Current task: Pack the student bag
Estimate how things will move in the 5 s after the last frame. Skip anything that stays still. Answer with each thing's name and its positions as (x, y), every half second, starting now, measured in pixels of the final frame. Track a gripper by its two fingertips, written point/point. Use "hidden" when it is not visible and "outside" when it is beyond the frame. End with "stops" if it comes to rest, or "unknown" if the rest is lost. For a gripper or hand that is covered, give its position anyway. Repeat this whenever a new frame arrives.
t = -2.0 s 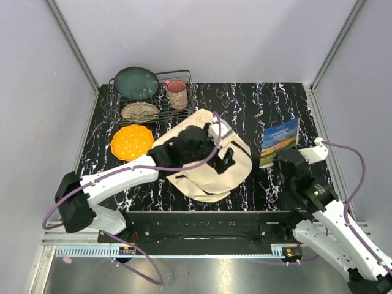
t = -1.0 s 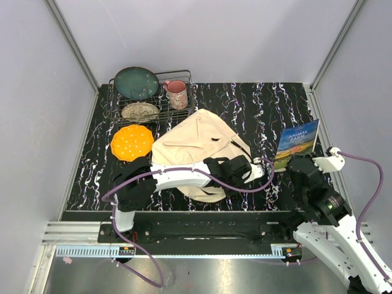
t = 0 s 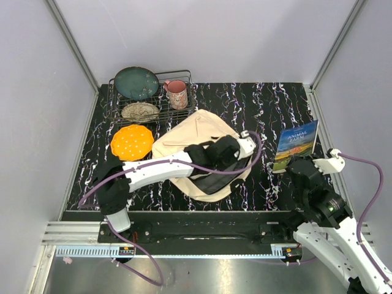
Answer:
Animal Farm book: (295, 146) (268, 160) (248, 167) (229, 164) (213, 156) (201, 146) (196, 143) (196, 143) (197, 143) hidden hidden
robot's left gripper: (226, 159)/(226, 159) (212, 134)/(212, 134) (211, 127)/(212, 127) (214, 126)/(214, 126) (217, 131)/(218, 131) (218, 132)/(218, 132) (218, 132)/(218, 132) (215, 133)/(215, 133) (209, 128)/(223, 138) (191, 137)/(211, 146) (173, 176)/(191, 177)
robot's right gripper: (294, 156)/(295, 157) (271, 168)/(271, 169) (256, 176)/(256, 176) (232, 174)/(233, 175) (228, 165)/(228, 165) (211, 150)/(211, 151) (203, 147)/(204, 149) (205, 145)/(214, 152) (236, 149)/(247, 155) (253, 131)/(272, 140) (231, 130)/(247, 133)

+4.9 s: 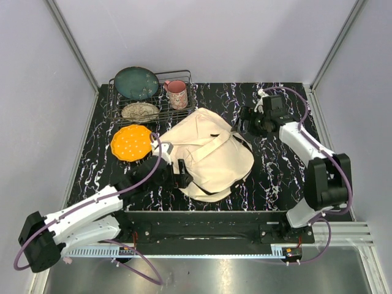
cream backpack: (204, 155) (204, 155) (206, 158) (209, 162) (216, 162) (217, 162) (219, 161) (218, 157) stops
robot's left gripper: (173, 176)/(192, 177) (174, 182)/(189, 179) (182, 173)/(197, 171) (187, 163)/(202, 163) (171, 156)/(190, 157) (172, 166)/(189, 166) (183, 161)/(184, 161) (177, 145)/(188, 144) (168, 138)/(184, 138) (209, 155)/(224, 162) (223, 167)/(237, 174)
robot's right gripper: (233, 130)/(249, 134) (227, 130)/(239, 135) (233, 142)/(233, 142) (249, 160)/(249, 160) (258, 161)/(258, 161) (258, 163)/(258, 163) (255, 163)/(255, 163) (251, 163)/(259, 174) (252, 158)/(261, 171) (252, 161)/(252, 161) (253, 161)/(253, 161)

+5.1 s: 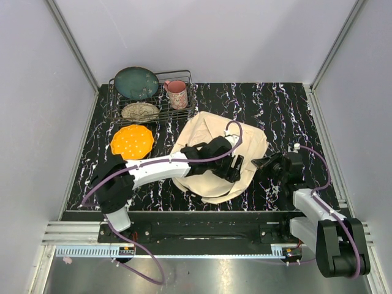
robot's left gripper: (225, 171)/(239, 178) (234, 174)/(241, 177) (240, 175)/(240, 176) (235, 177)/(235, 177) (226, 179)/(226, 179) (215, 180)/(215, 180) (226, 171)/(226, 171) (230, 167)/(230, 167) (230, 167)/(230, 167) (216, 173)/(216, 173) (205, 177)/(205, 177)
robot's right gripper: (253, 161)/(253, 161) (253, 162)/(253, 162) (254, 163)/(254, 163) (255, 164)/(255, 164) (253, 160)/(253, 160) (255, 146)/(257, 154) (257, 155)/(262, 165) (235, 171)/(242, 182) (235, 171)/(235, 171) (240, 166)/(240, 166) (241, 166)/(241, 166)

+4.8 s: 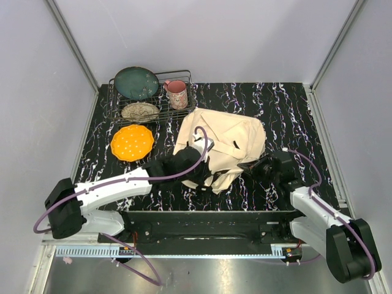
robot's left gripper: (210, 173)/(210, 173) (202, 178)/(202, 178) (210, 166)/(210, 166) (218, 161)/(218, 161) (219, 165)/(219, 165) (221, 165)/(221, 165) (212, 168)/(212, 168) (200, 171)/(200, 171) (184, 170)/(184, 170) (202, 157)/(217, 174) (227, 169)/(232, 185)
robot's right gripper: (240, 165)/(240, 165) (241, 166)/(241, 167) (240, 156)/(249, 167) (238, 168)/(242, 183) (231, 161)/(234, 176) (227, 165)/(227, 165) (236, 166)/(236, 166) (241, 167)/(241, 167) (253, 169)/(253, 169) stops

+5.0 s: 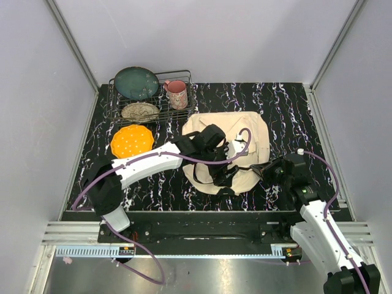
robot's left gripper: (227, 170)/(231, 185) (222, 170)/(226, 181) (220, 175)/(221, 177) (220, 177)/(220, 177) (216, 180)/(216, 180) (212, 181)/(212, 181) (223, 183)/(223, 183) (226, 183)/(226, 183) (226, 182)/(226, 182) (206, 179)/(206, 179) (202, 176)/(202, 176)
robot's right gripper: (252, 167)/(252, 167) (252, 167)/(252, 167) (251, 167)/(251, 167) (251, 167)/(251, 167) (251, 166)/(251, 166) (248, 159)/(253, 171) (244, 165)/(246, 180) (233, 167)/(236, 181) (238, 172)/(238, 172) (248, 176)/(248, 176) (254, 166)/(257, 174)

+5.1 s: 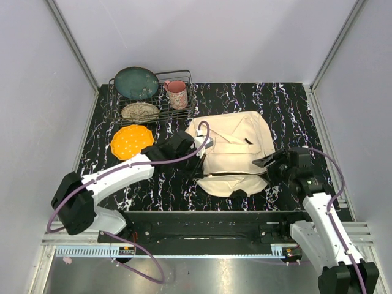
cream backpack: (232, 154) (232, 154) (232, 154) (233, 154) (233, 154) (233, 154) (234, 154) (241, 159) (245, 161) (240, 161) (234, 160)
robot's left gripper: (203, 176)/(203, 176) (211, 173)/(211, 173) (211, 173)/(211, 173) (212, 169)/(212, 169) (225, 185)/(225, 185) (226, 184)/(226, 184) (220, 183)/(220, 183) (212, 177)/(212, 177) (210, 175)/(210, 175) (187, 173)/(192, 175) (190, 159)/(202, 167)
robot's right gripper: (254, 162)/(259, 173) (264, 151)/(274, 169) (250, 158)/(254, 178) (252, 160)/(255, 181) (254, 169)/(255, 190) (234, 172)/(239, 190) (233, 178)/(233, 178) (246, 186)/(246, 186) (251, 189)/(251, 189) (250, 189)/(250, 191) (230, 186)/(231, 188)

